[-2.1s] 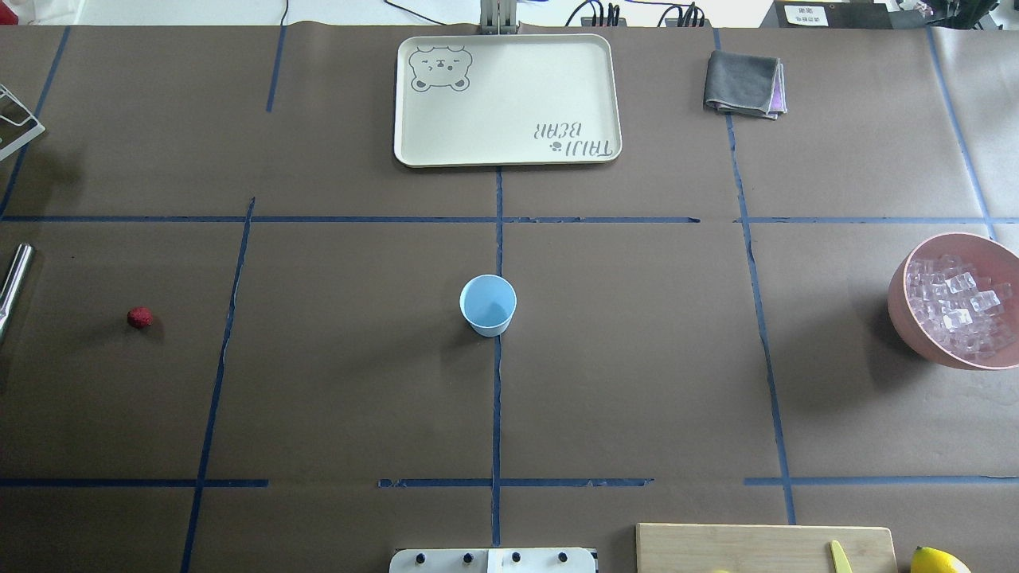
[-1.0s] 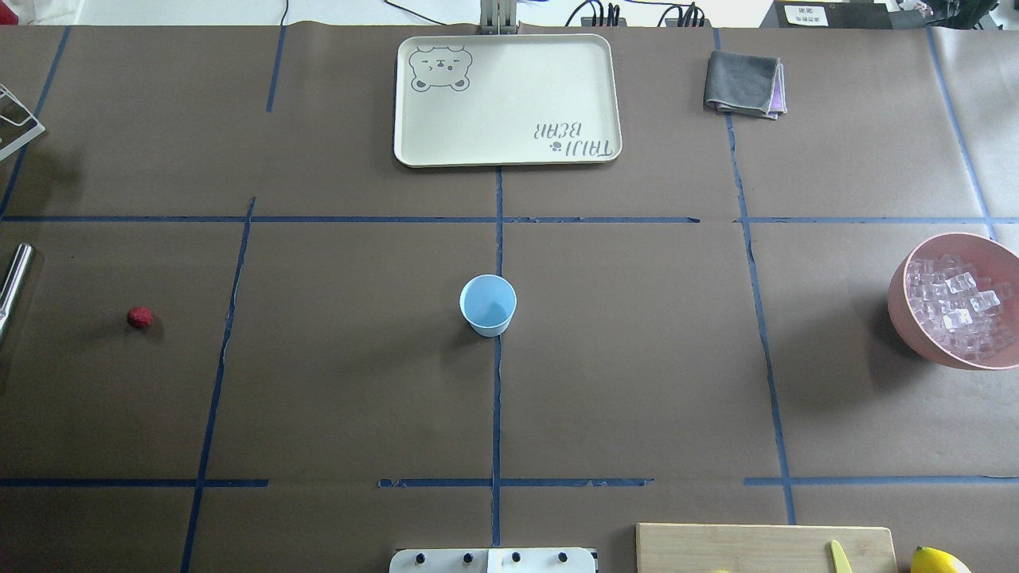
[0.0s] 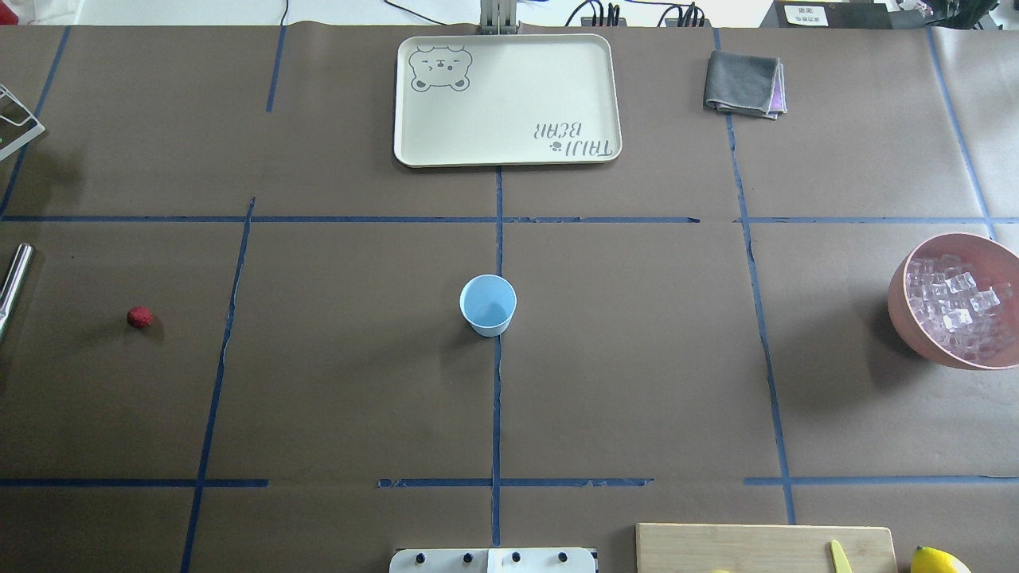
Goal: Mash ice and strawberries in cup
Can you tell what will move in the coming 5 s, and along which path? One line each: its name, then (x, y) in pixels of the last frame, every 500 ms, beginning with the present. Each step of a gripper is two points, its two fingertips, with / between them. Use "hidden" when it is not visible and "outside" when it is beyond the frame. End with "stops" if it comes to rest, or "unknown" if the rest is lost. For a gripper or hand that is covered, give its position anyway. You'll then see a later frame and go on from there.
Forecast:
clear ice cube: (984, 301) (984, 301) (984, 301) (984, 301) (984, 301) (984, 301) (981, 301) (983, 301) (966, 284) (927, 249) (887, 215)
robot's right gripper: outside (1007, 248)/outside (977, 270)/outside (968, 291)/(1012, 289) (973, 301)/(1014, 300) (969, 309)/(1010, 307) (965, 311)/(1004, 309) (970, 310)/(992, 309) (1000, 317)/(1014, 316) (996, 273)/(1013, 273) (799, 210)/(817, 211)

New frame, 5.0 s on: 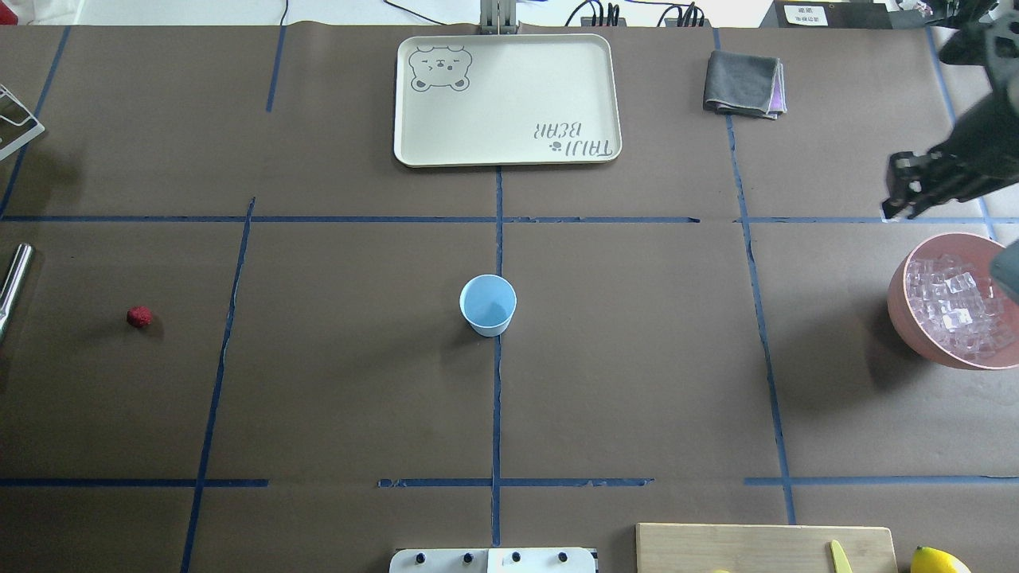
clear ice cube: (887, 215) (589, 281) (532, 306) hidden hidden hidden (495, 312) stops
robot's right gripper: (798, 210)/(815, 211) (577, 277)/(594, 279) (494, 326)/(510, 327) (476, 318)/(491, 319) (475, 313)/(490, 314) (471, 309)/(496, 312) (461, 303)/(504, 308) (449, 286)/(515, 295) (510, 244)/(579, 254) (710, 244)/(784, 246) (890, 292)/(960, 290)

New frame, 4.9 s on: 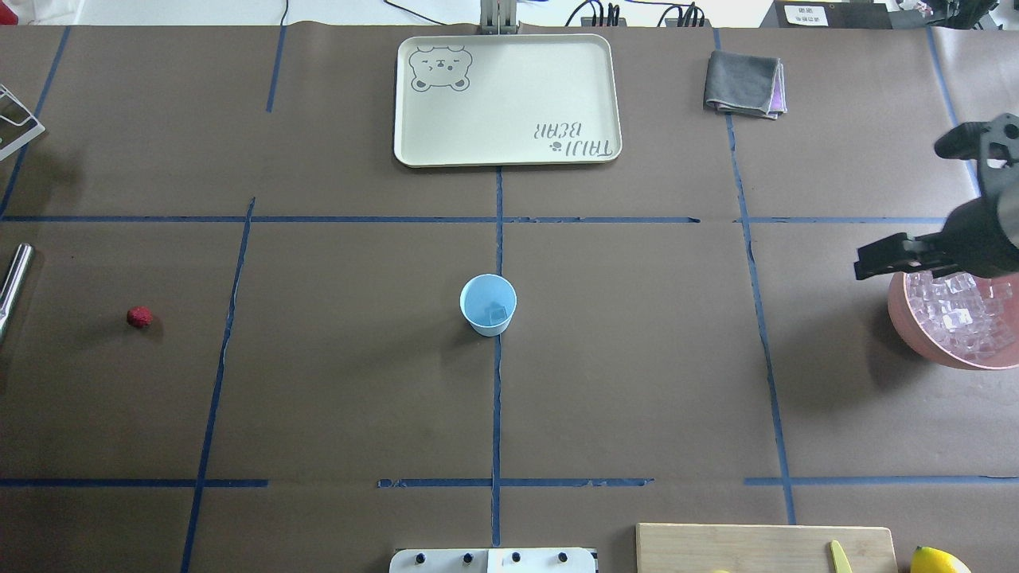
clear ice cube: (957, 318) (957, 318) (957, 318) (957, 318) (957, 318) (960, 313) (971, 287) (949, 233) (706, 211) (555, 244) (494, 286)
robot's right gripper: (850, 275)/(920, 274) (926, 317)/(993, 316) (926, 322)/(989, 321) (932, 326)/(980, 325) (937, 329)/(981, 328) (946, 330)/(967, 330) (974, 303)/(990, 304) (937, 234)/(954, 236) (691, 213)/(708, 215) (522, 259)/(538, 261) (490, 291)/(505, 293)

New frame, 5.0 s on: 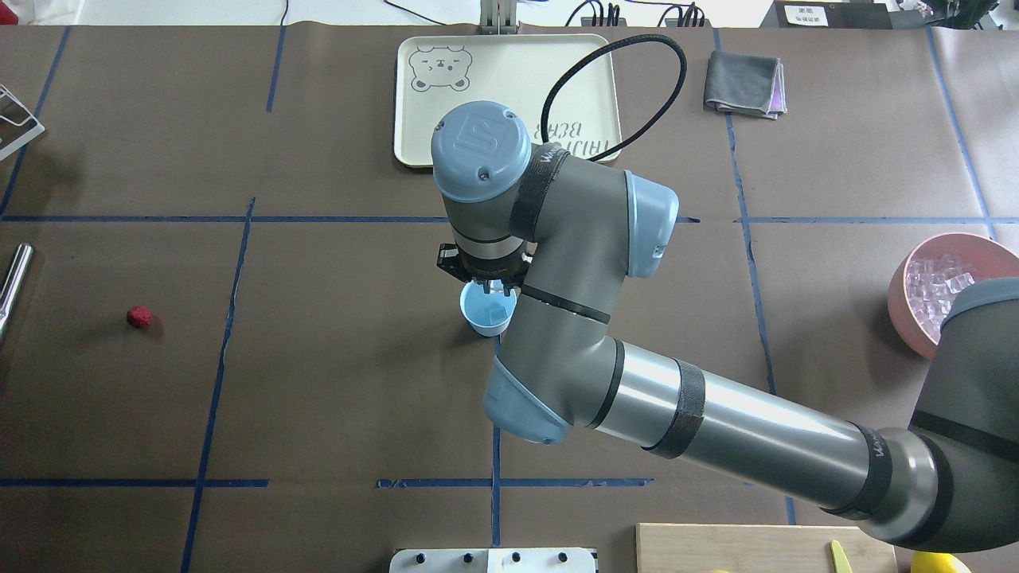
clear ice cube: (494, 286) (489, 292) (481, 293) (478, 315) stops
robot's right gripper: (490, 291)/(505, 293) (484, 296)/(499, 298) (477, 295)/(504, 298) (470, 294)/(510, 299) (454, 288)/(517, 296) (477, 269)/(542, 279) (650, 214)/(719, 223) (858, 229)/(926, 228) (922, 279)/(984, 271) (939, 298)/(997, 286) (942, 305)/(996, 294)

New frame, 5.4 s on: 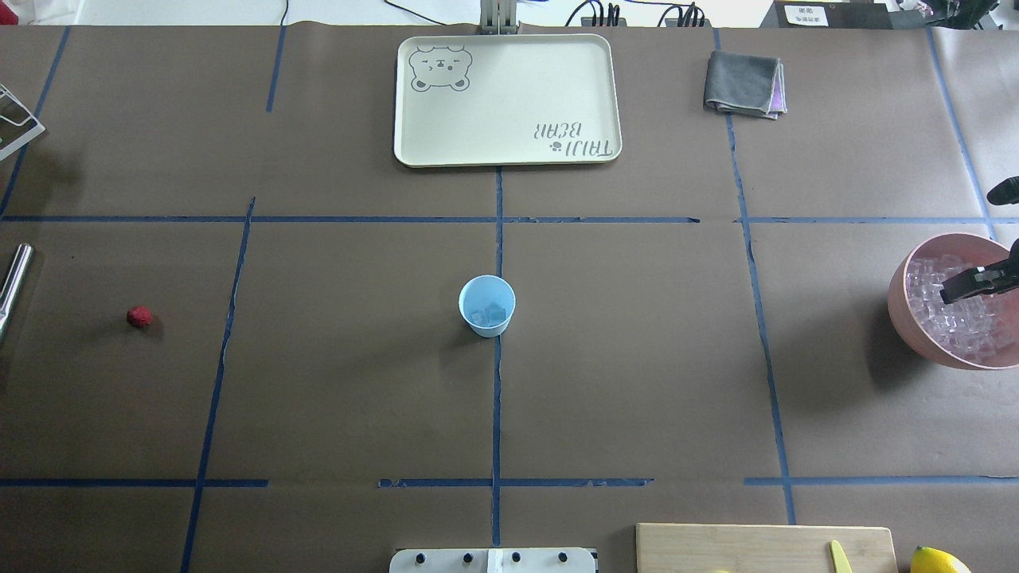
clear ice cube: (960, 283) (958, 284) (957, 285) (957, 282) (958, 266) (837, 241) (687, 254) (554, 293) (501, 308) (495, 312) (492, 311)
robot's right gripper: (942, 305)/(990, 295) (938, 299)/(980, 291) (940, 301)/(979, 293) (948, 296)/(962, 293) (966, 275)/(981, 272) (873, 231)/(890, 229) (657, 262)/(674, 262) (528, 301)/(545, 301) (490, 314)/(506, 314) (485, 315)/(502, 315) (475, 312)/(503, 312)

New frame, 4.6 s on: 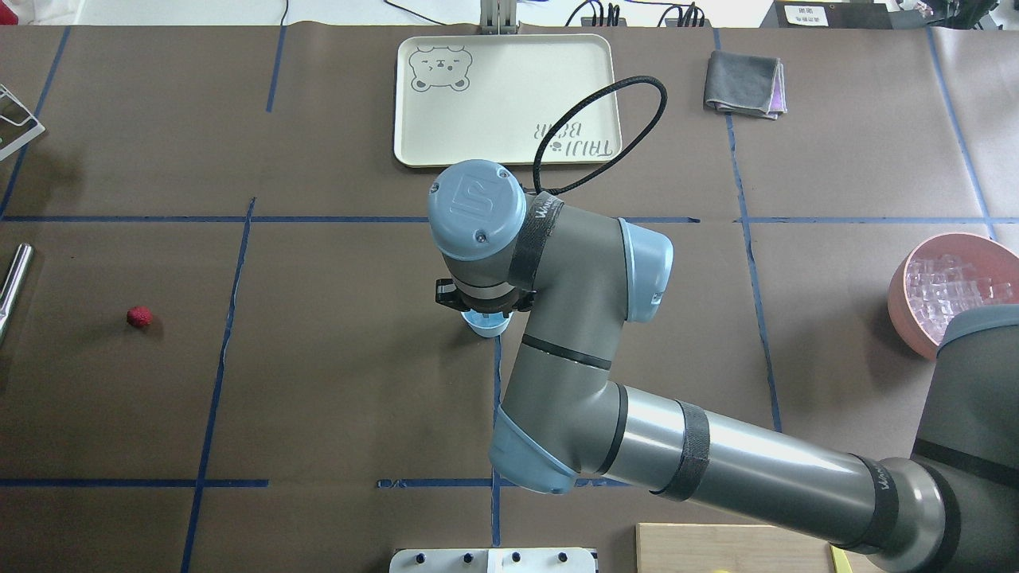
robot's left gripper: outside outside outside outside outside outside/(57, 242) (65, 276)/(124, 271) (94, 301)/(150, 297) (103, 311)/(158, 308) (107, 311)/(159, 308) (117, 312)/(156, 310)
robot's right gripper: (484, 314)/(501, 314) (472, 312)/(505, 312) (455, 307)/(518, 309) (445, 286)/(512, 289) (477, 241)/(546, 245) (624, 175)/(697, 171) (774, 150)/(846, 141) (802, 156)/(874, 145) stops

